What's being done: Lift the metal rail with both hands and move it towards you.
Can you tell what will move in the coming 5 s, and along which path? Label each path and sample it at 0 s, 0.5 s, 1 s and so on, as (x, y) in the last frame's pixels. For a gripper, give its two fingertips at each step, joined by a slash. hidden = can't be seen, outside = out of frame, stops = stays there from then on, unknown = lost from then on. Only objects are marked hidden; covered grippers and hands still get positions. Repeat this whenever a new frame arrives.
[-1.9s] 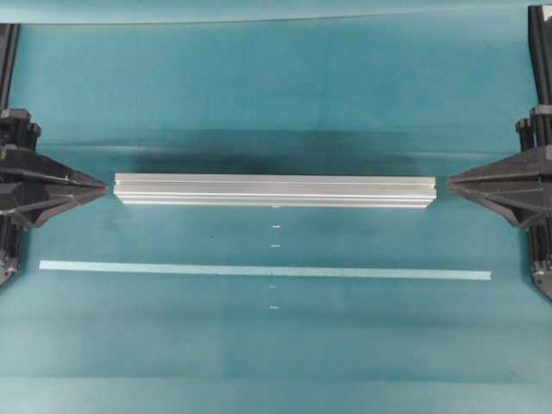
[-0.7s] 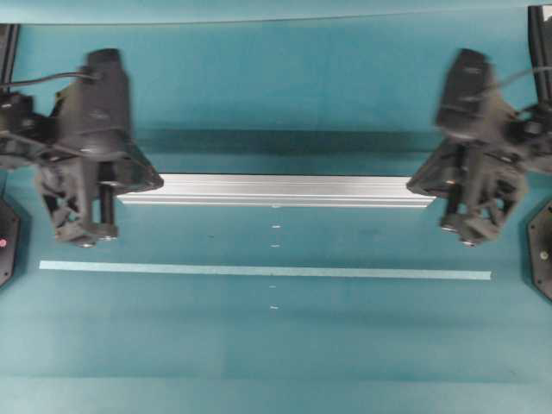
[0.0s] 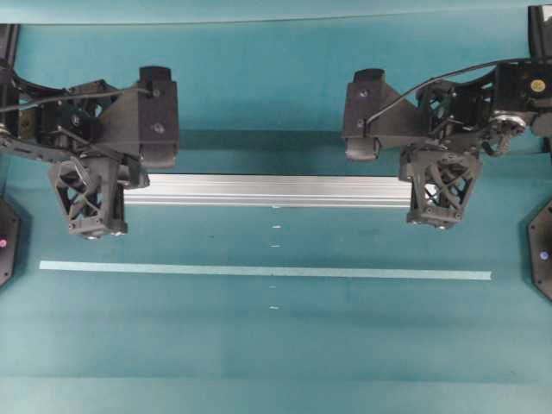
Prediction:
robot's left gripper: (165, 184)/(165, 185) (163, 152)/(160, 198) (173, 154)/(169, 216) (191, 155)/(189, 213) (189, 168)/(188, 223) (191, 173)/(190, 226) (190, 167)/(188, 220) (191, 169)/(190, 221) (195, 185)/(194, 205) (196, 186)/(196, 204) (184, 176)/(184, 195)
robot's right gripper: (400, 187)/(400, 184) (390, 206)/(393, 150) (384, 202)/(385, 145) (373, 211)/(374, 157) (373, 221)/(373, 169) (367, 225)/(369, 175) (370, 220)/(373, 172) (375, 223)/(377, 175) (374, 213)/(375, 191) (374, 212)/(375, 192) (375, 205)/(377, 184)

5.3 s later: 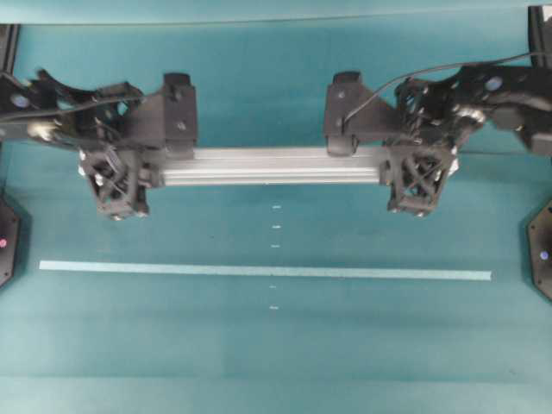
silver metal rail: (268, 166) (270, 150) (274, 139) (278, 151) (283, 184) (282, 214) (278, 234) (276, 245) (274, 251) stops
robot's left gripper: (177, 161)/(178, 182) (162, 141)/(163, 166) (162, 133)/(163, 161) (165, 134)/(166, 162) (186, 178)/(187, 202) (193, 203)/(193, 225) (192, 222)/(192, 242) (192, 237)/(193, 256) (195, 240)/(196, 259) (198, 240)/(199, 259) (197, 244)/(198, 263)
robot's right gripper: (382, 187)/(383, 165) (407, 175)/(409, 149) (419, 166)/(422, 136) (421, 169)/(424, 139) (411, 207)/(413, 181) (394, 240)/(396, 217) (382, 261)/(384, 239) (375, 271)/(377, 249) (373, 273)/(375, 252) stops

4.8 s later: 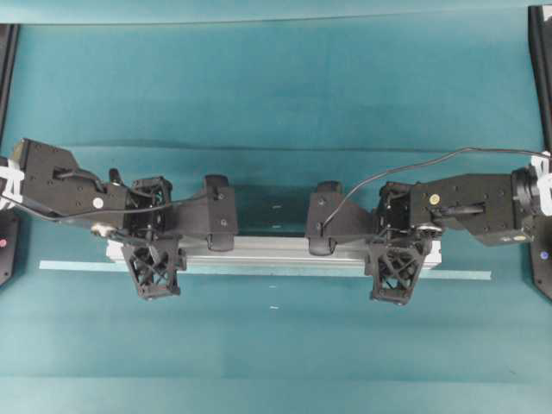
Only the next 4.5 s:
robot's left gripper: (197, 242)/(198, 261) (198, 244)/(198, 263) (204, 246)/(204, 265) (204, 246)/(204, 265) (206, 227)/(206, 274) (204, 222)/(200, 277) (201, 204)/(195, 264) (189, 189)/(182, 255) (163, 172)/(155, 244) unknown
robot's right gripper: (371, 274)/(373, 253) (370, 273)/(372, 252) (371, 274)/(373, 253) (371, 274)/(373, 253) (364, 285)/(374, 240) (362, 287)/(373, 240) (352, 273)/(364, 222) (365, 248)/(374, 192) (399, 228)/(402, 165) unknown

